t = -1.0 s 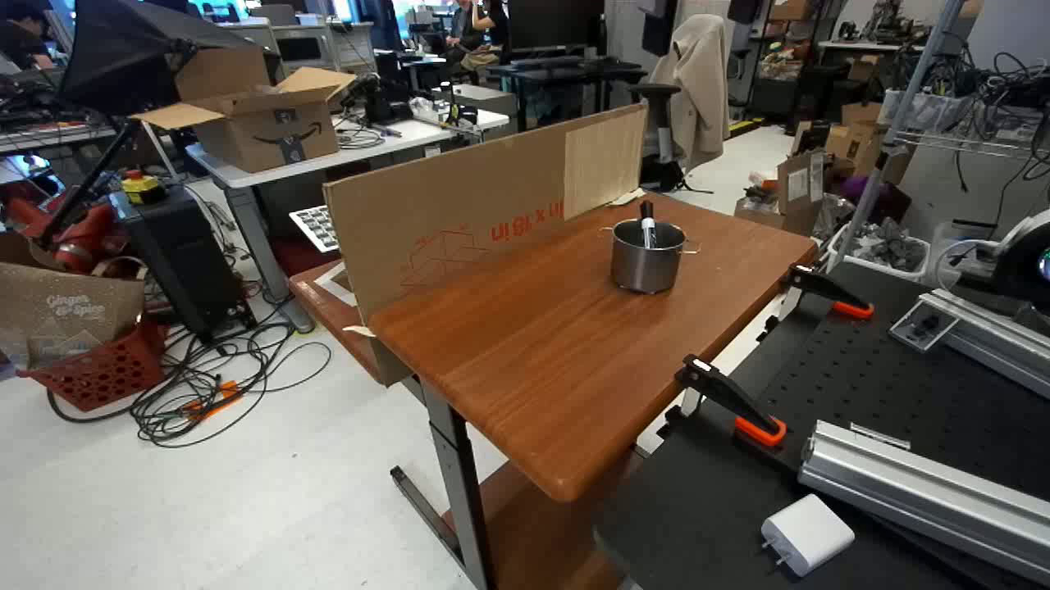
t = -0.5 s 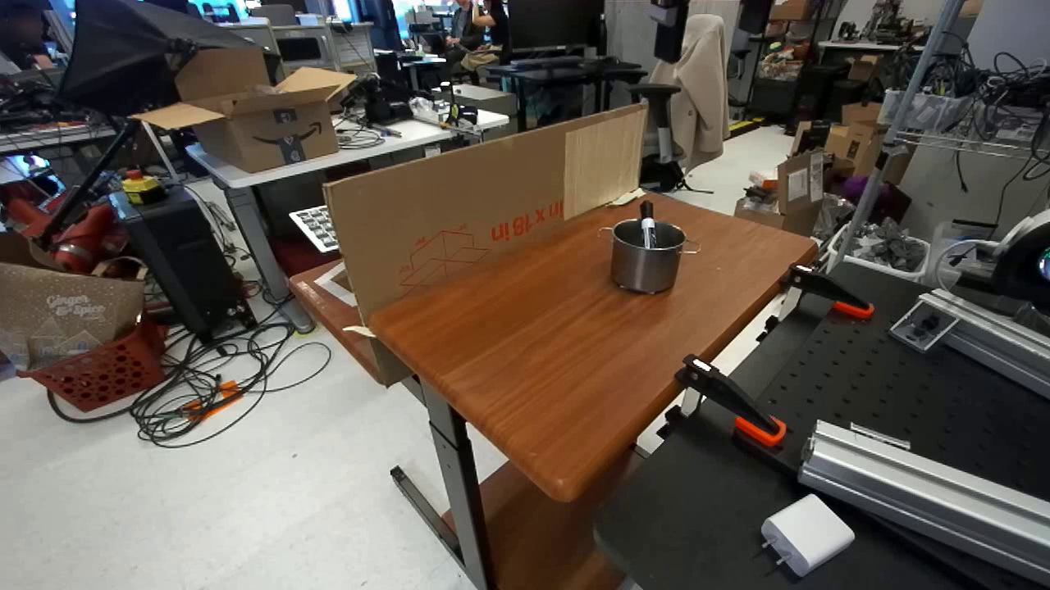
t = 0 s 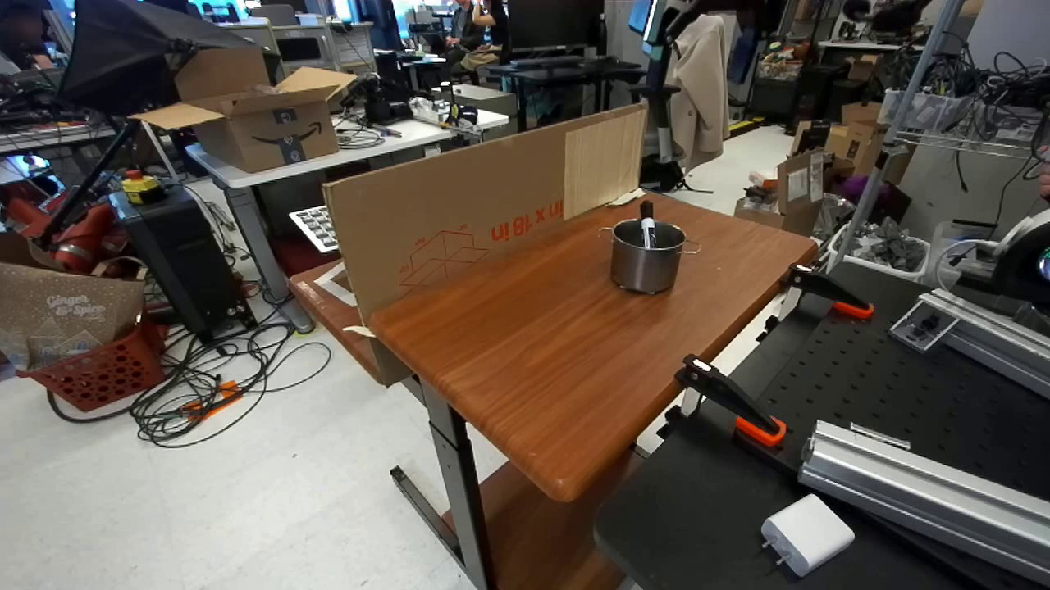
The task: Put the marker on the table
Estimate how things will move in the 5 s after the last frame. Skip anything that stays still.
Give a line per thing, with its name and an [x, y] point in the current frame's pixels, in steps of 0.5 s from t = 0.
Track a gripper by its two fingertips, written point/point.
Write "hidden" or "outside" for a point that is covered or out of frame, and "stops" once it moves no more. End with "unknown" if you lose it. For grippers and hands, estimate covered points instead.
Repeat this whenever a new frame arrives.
black and white marker: [648, 236] [648, 236] [648, 236] [648, 236] [648, 236] [661, 216] [676, 192] [692, 172] [705, 190] [692, 215] [678, 222]
gripper: [733, 79]/[659, 87] [708, 138]/[639, 136] [681, 177]/[617, 171] [674, 204]/[613, 198] [657, 212]/[628, 209] [646, 212]/[634, 211] [654, 168]/[641, 167] [683, 131]/[672, 133] [686, 156]/[677, 160] [668, 185]/[662, 189] [645, 214]/[639, 218]

